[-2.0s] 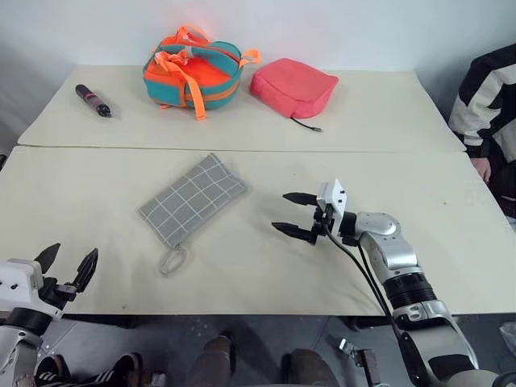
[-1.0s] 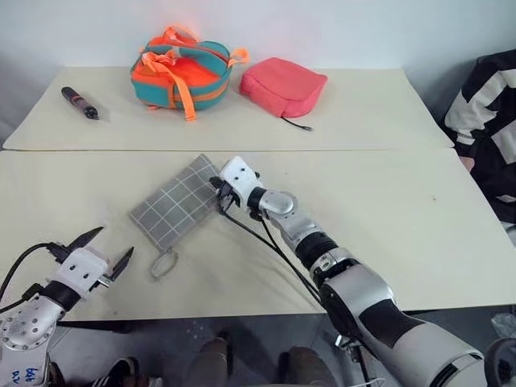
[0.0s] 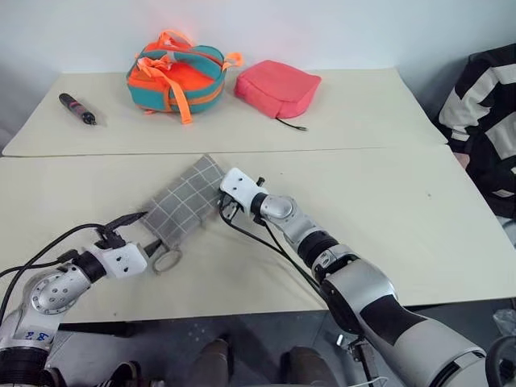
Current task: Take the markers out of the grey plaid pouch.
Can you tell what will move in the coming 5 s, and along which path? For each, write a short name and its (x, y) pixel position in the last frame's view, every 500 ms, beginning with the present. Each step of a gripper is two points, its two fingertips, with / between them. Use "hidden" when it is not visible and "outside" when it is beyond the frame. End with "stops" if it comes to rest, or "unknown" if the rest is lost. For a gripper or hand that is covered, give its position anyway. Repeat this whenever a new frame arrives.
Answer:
grey plaid pouch: (187, 202) (184, 207) (186, 207) (190, 201) (193, 196) (203, 195) (217, 197) (217, 200) (216, 207) (214, 214) (232, 213)
left gripper: (148, 212)/(162, 239) (157, 223)/(166, 252) (164, 221)/(170, 250) (177, 227)/(179, 242) (176, 227)/(175, 233) (186, 227)/(185, 233) (202, 229)/(201, 234) (198, 233)/(198, 237) (188, 238)/(189, 242) (178, 243)/(180, 248) (189, 233)/(191, 238)
right gripper: (219, 186)/(219, 193) (218, 188)/(218, 193) (217, 189)/(217, 193) (217, 189)/(217, 193) (219, 186)/(215, 195) (218, 202)/(207, 217) (213, 240)/(204, 251) (226, 240)/(223, 244) (253, 220)/(251, 227) (281, 200)/(279, 210) (274, 194)/(271, 203)

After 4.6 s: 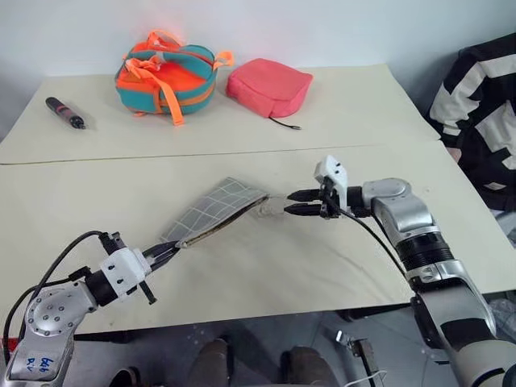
grey plaid pouch: (215, 213) (237, 213) (258, 213) (261, 216) (264, 218) (265, 211) (266, 212) (267, 214) (267, 216) (266, 214) (264, 211)
left gripper: (179, 241)/(181, 246) (191, 231)/(194, 235) (204, 221)/(207, 225) (209, 221)/(212, 226) (213, 222)/(215, 226) (213, 219)/(216, 224) (217, 219)/(219, 223) (222, 225)/(226, 228) (226, 230)/(230, 232) (225, 235)/(229, 237) (226, 230)/(230, 232)
right gripper: (286, 197)/(283, 209) (271, 194)/(268, 202) (255, 191)/(254, 195) (255, 198)/(255, 201) (257, 205)/(257, 208) (259, 208)/(260, 211) (256, 209)/(257, 213) (256, 209)/(258, 212) (255, 209)/(257, 213) (249, 211)/(252, 219) (246, 209)/(249, 222)

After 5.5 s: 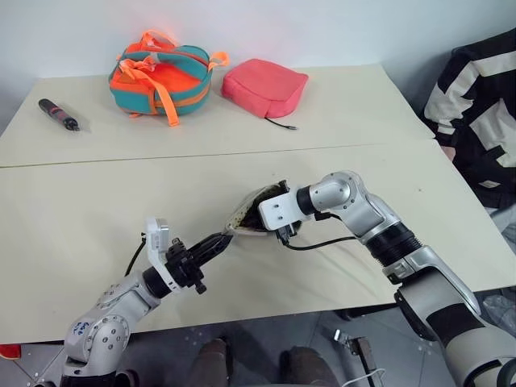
grey plaid pouch: (263, 212) (256, 205) (248, 200) (244, 198) (240, 196) (239, 193) (240, 192) (243, 191) (246, 192) (248, 192) (251, 193)
black marker with red cap: hidden (263, 198) (275, 185) (295, 164) (315, 144) (333, 185) (330, 204) (326, 208) stops
left gripper: (229, 233)/(233, 235) (215, 223)/(220, 225) (204, 216)/(209, 218) (199, 214)/(204, 215) (194, 211)/(199, 213) (195, 210)/(199, 211) (197, 210)/(202, 211) (200, 210)/(205, 211) (212, 210)/(217, 213) (212, 209)/(217, 211) (216, 208)/(221, 211)
right gripper: (246, 212)/(250, 226) (256, 202)/(258, 211) (275, 180)/(275, 191) (296, 159)/(293, 173) (317, 139)/(311, 154) (332, 181)/(330, 192) (312, 178)/(313, 192) (279, 147)/(283, 168) (248, 164)/(256, 184) (257, 162)/(263, 180) (243, 184)/(247, 194)

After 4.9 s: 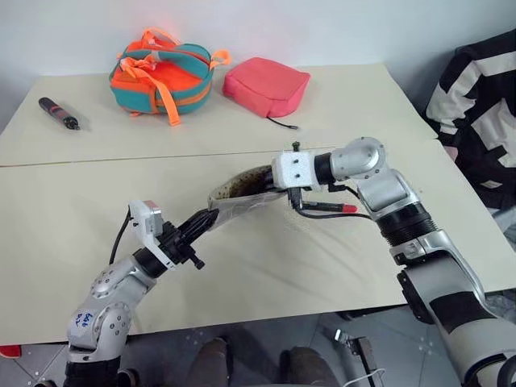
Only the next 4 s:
grey plaid pouch: (251, 193) (252, 192) (244, 206) (244, 211) (243, 202) (243, 202) (200, 160) (186, 180) (202, 190)
green highlighter: hidden hidden hidden hidden (241, 202) (244, 193) (260, 138) (289, 175) (293, 188)
left gripper: (214, 208)/(219, 210) (224, 210)/(228, 213) (213, 230)/(218, 234) (216, 236)/(220, 241) (209, 222)/(214, 224) (206, 218)/(211, 220) (161, 186)/(167, 189) (163, 200)/(177, 213) (184, 214)/(208, 239)
right gripper: (246, 181)/(250, 191) (231, 192)/(236, 203) (227, 205)/(234, 221) (226, 217)/(231, 227) (229, 197)/(233, 208) (234, 184)/(235, 202) (249, 127)/(245, 148) (273, 155)/(268, 175) (272, 154)/(265, 182)

